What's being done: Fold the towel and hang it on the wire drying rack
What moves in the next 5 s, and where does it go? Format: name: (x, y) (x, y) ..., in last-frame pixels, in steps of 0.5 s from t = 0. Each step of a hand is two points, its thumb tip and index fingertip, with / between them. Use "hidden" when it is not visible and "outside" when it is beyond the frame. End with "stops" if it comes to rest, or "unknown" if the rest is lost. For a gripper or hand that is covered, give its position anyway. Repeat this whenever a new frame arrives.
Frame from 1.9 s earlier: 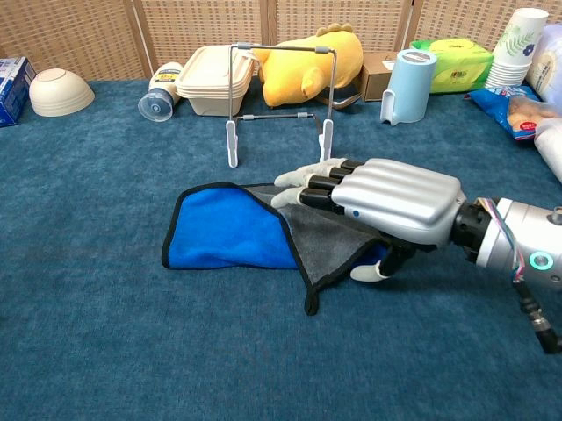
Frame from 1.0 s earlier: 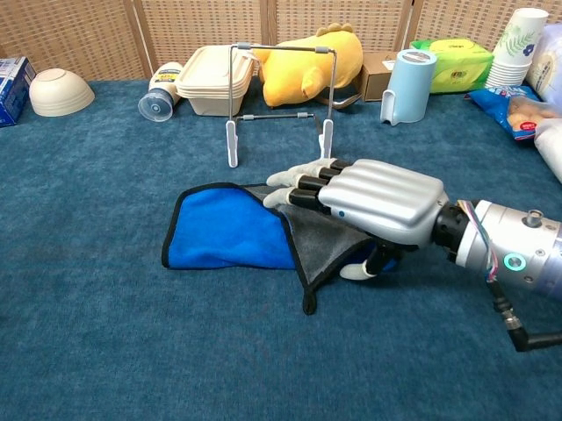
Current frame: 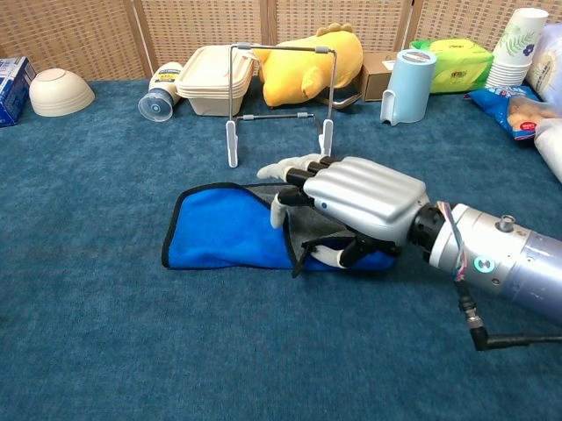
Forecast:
right robot hand: (311, 252)/(276, 225) (309, 253)/(298, 246) (316, 252)/(313, 244) (324, 232)/(328, 222) (322, 209)/(330, 199) (329, 195)/(337, 187) (334, 189)/(335, 179) (342, 186)/(323, 166) (350, 186)/(321, 147) (391, 174)/(357, 124) (465, 156)/(429, 100)

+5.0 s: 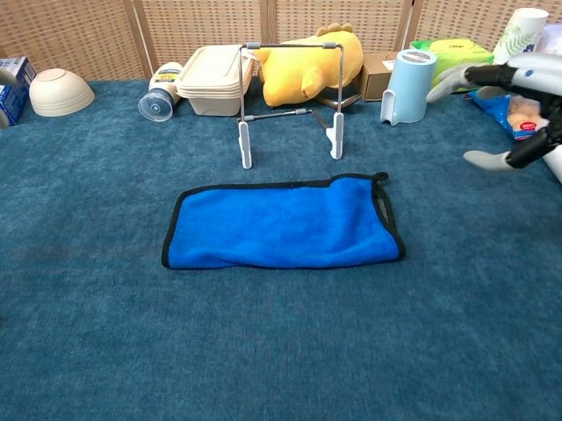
left robot hand: outside outside (54, 199)/(107, 148) (109, 215)/(161, 172) (146, 227)/(197, 189) (162, 229)/(213, 192) (174, 228)/(224, 193) (180, 225)/(231, 190) (182, 227)/(226, 200) (180, 224)/(201, 207) (180, 226)/(196, 213)
right robot hand: (465, 156)/(429, 100) (526, 156)/(491, 95) (560, 156)/(529, 91) outside outside outside outside outside outside outside outside

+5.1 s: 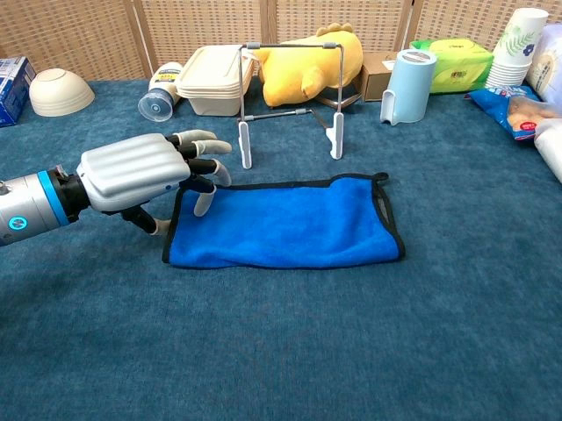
blue and grey towel: (284, 225) (288, 225) (284, 224) (284, 224) (286, 224) (286, 225) (281, 223) (270, 210) (228, 136) (220, 58) (273, 49)
left robot hand: (180, 227)/(198, 214) (192, 232)/(214, 219) (190, 220)/(195, 211) (188, 225)/(191, 215) (190, 222)/(251, 167) (191, 227)/(243, 194) (194, 217)/(222, 199) (190, 188)/(213, 173) (170, 104)/(204, 86) outside outside

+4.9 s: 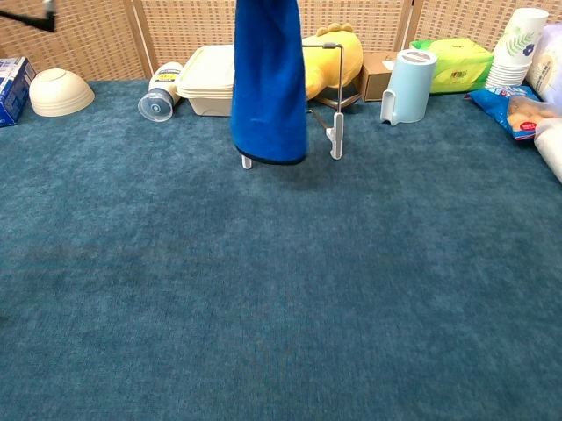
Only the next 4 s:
blue and grey towel: (267, 53) (296, 37) (293, 46) (292, 61) (294, 79) stops

